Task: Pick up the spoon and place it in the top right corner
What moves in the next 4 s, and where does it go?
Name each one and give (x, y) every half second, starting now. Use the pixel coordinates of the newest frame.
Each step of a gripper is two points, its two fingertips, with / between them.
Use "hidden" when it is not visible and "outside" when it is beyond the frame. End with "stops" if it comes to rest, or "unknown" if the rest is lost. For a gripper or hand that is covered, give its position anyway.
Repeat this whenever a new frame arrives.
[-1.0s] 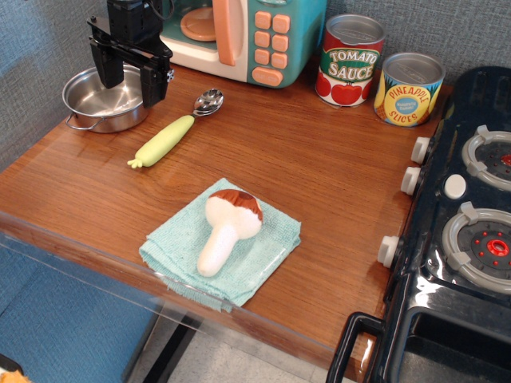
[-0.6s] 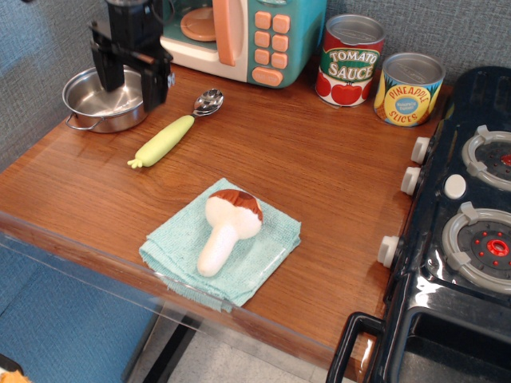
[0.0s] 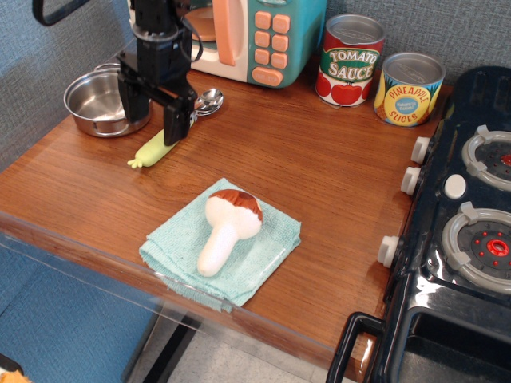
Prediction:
spoon with yellow-green handle: (174, 131) (174, 131) (174, 131) (193, 135) (224, 140) (280, 150) (318, 152) stops
black robot gripper: (137, 119)/(175, 141) (139, 127)/(177, 148) (144, 133)/(180, 152) (172, 141)/(198, 155) (204, 149)/(228, 160) (262, 159)/(286, 171) (299, 160)/(323, 173) (277, 142)/(316, 159) (256, 124)/(308, 144)

